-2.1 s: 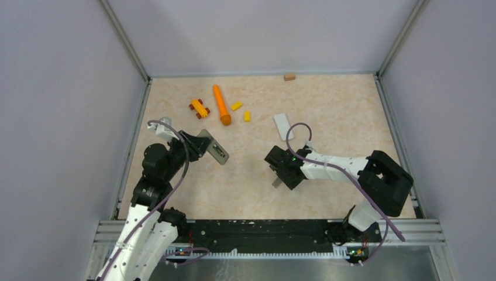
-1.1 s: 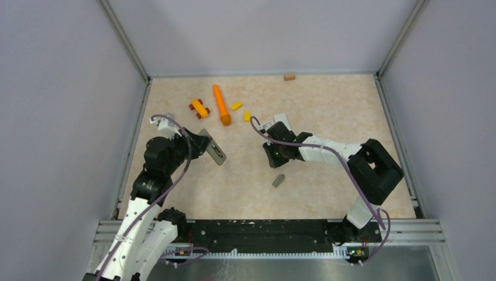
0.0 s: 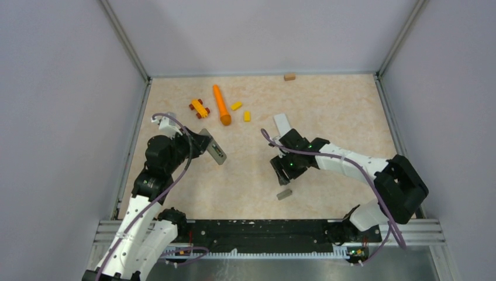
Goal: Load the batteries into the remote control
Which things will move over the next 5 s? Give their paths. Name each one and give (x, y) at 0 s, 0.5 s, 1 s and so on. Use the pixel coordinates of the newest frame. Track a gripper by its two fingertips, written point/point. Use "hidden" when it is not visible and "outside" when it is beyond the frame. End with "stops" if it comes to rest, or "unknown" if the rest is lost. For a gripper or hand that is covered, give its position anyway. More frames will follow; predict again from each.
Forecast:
grey and white remote control: (212, 147) (209, 146) (207, 144) (208, 143) (208, 143) (208, 143) (208, 143) (209, 142) (218, 141) (230, 140) (233, 140)
small grey battery cover: (284, 194) (284, 194) hidden hidden hidden hidden hidden hidden hidden (250, 148) (240, 146)
robot's left gripper: (207, 138)/(211, 137) (202, 135)/(206, 134) (201, 135)/(205, 133) (202, 135)/(206, 133) (202, 134)/(205, 133) (202, 135)/(206, 133) (202, 134)/(205, 133) (201, 134)/(205, 133) (216, 133)/(219, 132) (232, 131)/(234, 132) (229, 129)/(231, 129)
robot's right gripper: (281, 183)/(291, 176) (286, 193)/(287, 179) (287, 198)/(286, 185) (288, 198)/(286, 185) (282, 190)/(283, 185) (274, 181)/(280, 176) (276, 182)/(285, 173) (277, 182)/(279, 178) (267, 162)/(270, 159) (245, 153)/(248, 149) (242, 154)/(245, 150)

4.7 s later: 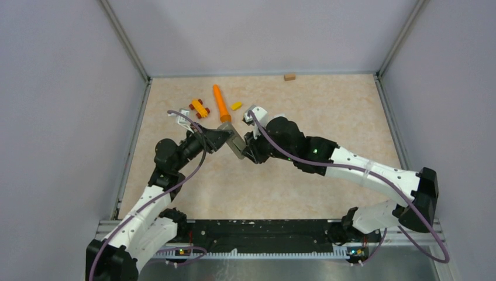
grey and white remote control: (233, 140) (233, 139) (233, 140) (233, 142) (233, 143) (233, 147) (232, 152) (232, 151) (234, 150) (234, 146) (234, 142)
small grey battery cover: (241, 146) (239, 146) (238, 146) (237, 147) (236, 149) (236, 153) (236, 157) (237, 157) (239, 156) (239, 151) (239, 148)
robot's left gripper: (230, 130)/(232, 131) (229, 129)/(231, 130) (230, 131)/(232, 131) (230, 131)/(232, 131) (231, 132)/(233, 133) (232, 142)/(233, 141) (230, 143)/(231, 141) (229, 142)/(229, 140) (229, 141)/(229, 139) (229, 136)/(228, 133) (229, 132)/(228, 130)
robot's right gripper: (242, 151)/(246, 148) (243, 153)/(247, 149) (241, 152)/(244, 148) (240, 151)/(243, 147) (239, 153)/(243, 149) (240, 161)/(244, 158) (236, 163)/(243, 157) (229, 163)/(245, 150) (244, 151)/(262, 147) (245, 142)/(255, 149) (240, 143)/(247, 150)

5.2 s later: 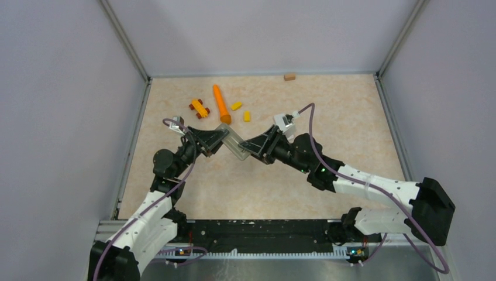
grey and white remote control: (233, 142) (233, 142) (236, 145) (239, 147) (237, 148) (256, 133) (318, 142) (314, 130) (307, 127) (302, 125) (302, 125)
small grey battery cover: (239, 147) (238, 147) (240, 151) (242, 155) (240, 157) (256, 140) hidden hidden hidden hidden hidden
robot's left gripper: (229, 132)/(227, 129) (228, 131)/(227, 129) (230, 130)/(229, 128) (240, 135)/(239, 134) (238, 137)/(238, 138) (223, 126)/(233, 125) (199, 136)/(218, 131) (201, 137)/(219, 132) (201, 137)/(220, 132) (194, 133)/(214, 128) (171, 129)/(194, 125)
robot's right gripper: (240, 144)/(244, 148) (237, 143)/(240, 145) (232, 142)/(241, 144) (241, 152)/(249, 144) (236, 154)/(237, 152) (252, 137)/(256, 135) (320, 142)/(325, 141) (317, 130)/(321, 129) (304, 128)/(311, 126) (298, 127)/(313, 125) (350, 111)/(378, 118)

